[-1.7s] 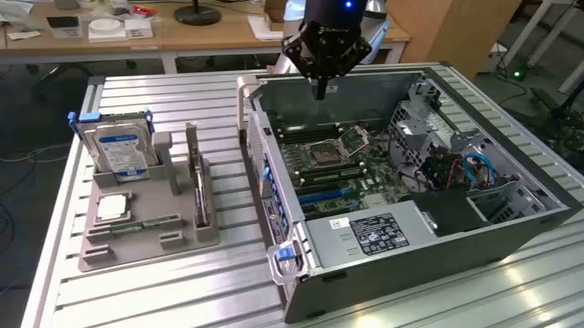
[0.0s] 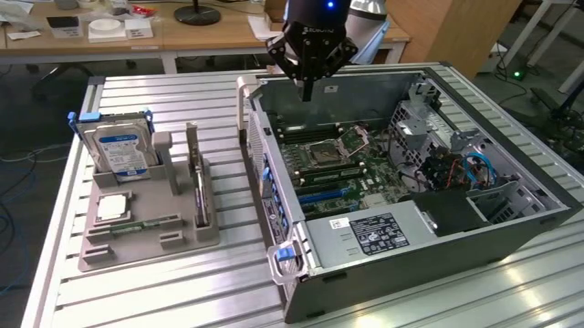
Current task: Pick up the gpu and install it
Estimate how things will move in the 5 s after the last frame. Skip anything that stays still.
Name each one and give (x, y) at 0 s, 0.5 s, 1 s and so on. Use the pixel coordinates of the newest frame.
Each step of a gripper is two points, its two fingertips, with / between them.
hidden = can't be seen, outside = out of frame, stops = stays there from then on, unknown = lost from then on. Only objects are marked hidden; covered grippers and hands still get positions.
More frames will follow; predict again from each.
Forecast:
gripper: (304, 98)/(304, 98) (301, 98)/(301, 98) (297, 99)/(297, 99) (294, 99)/(294, 99) (290, 100)/(289, 100) (286, 100)/(286, 100) (283, 100)/(283, 101) (280, 101)/(279, 101) (276, 102)/(276, 102) (271, 102)/(271, 102) (267, 103)/(267, 103)

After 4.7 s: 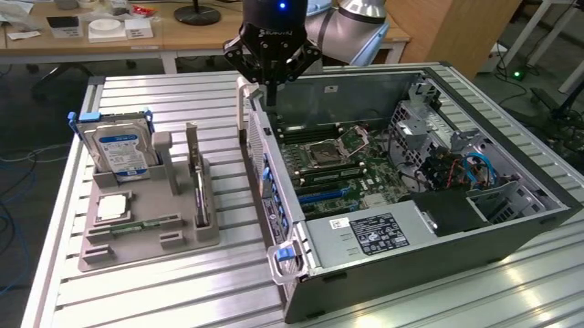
gripper: (270, 102)/(269, 102) (265, 103)/(264, 103) (258, 104)/(258, 104) (253, 105)/(253, 105) (248, 105)/(248, 105) (243, 106)/(242, 106) (237, 106)/(237, 106) (233, 107)/(233, 107) (228, 108)/(227, 108) (222, 108)/(221, 108) (216, 109)/(215, 109)

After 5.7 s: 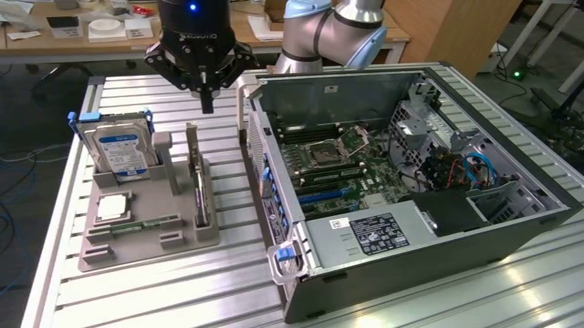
gripper: (208, 110)/(208, 110) (202, 110)/(202, 110) (197, 111)/(197, 111) (191, 112)/(191, 112) (185, 112)/(185, 112) (179, 113)/(179, 113) (179, 113)/(178, 113) (179, 113)/(178, 113) (179, 113)/(177, 113) (186, 113)/(170, 114) (194, 111)/(161, 113)

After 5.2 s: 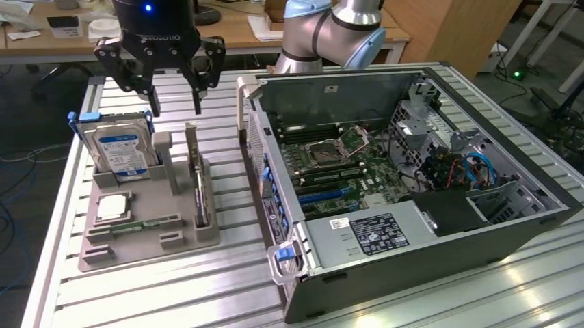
gripper: (196, 111)/(159, 113) (196, 111)/(159, 114) (196, 111)/(158, 115) (196, 113)/(159, 117) (196, 116)/(159, 120) (197, 118)/(159, 122) (197, 120)/(160, 124) (197, 121)/(160, 125) (197, 123)/(160, 127) stops

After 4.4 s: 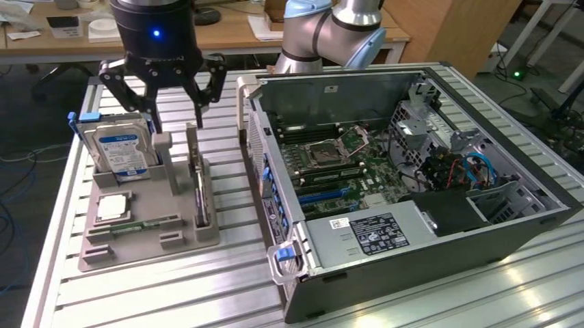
gripper: (198, 125)/(161, 129) (198, 127)/(162, 131) (198, 130)/(162, 134) (199, 132)/(163, 136) (200, 134)/(164, 138) (202, 136)/(166, 140) (203, 137)/(168, 142) (204, 141)/(169, 145) (204, 143)/(170, 148) stops

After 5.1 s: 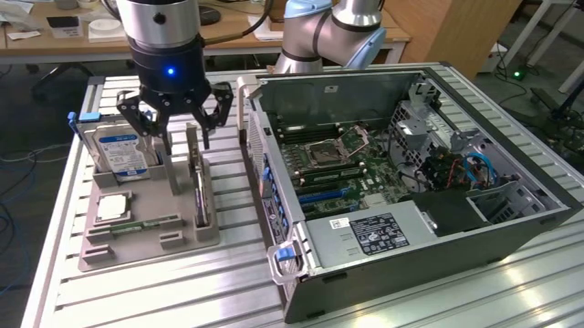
gripper: (205, 146)/(171, 151) (205, 147)/(171, 152) (205, 148)/(171, 153) (205, 149)/(171, 154) (205, 151)/(172, 156) (206, 153)/(172, 158) (206, 155)/(173, 159) (206, 156)/(173, 160) (206, 157)/(173, 162) stops

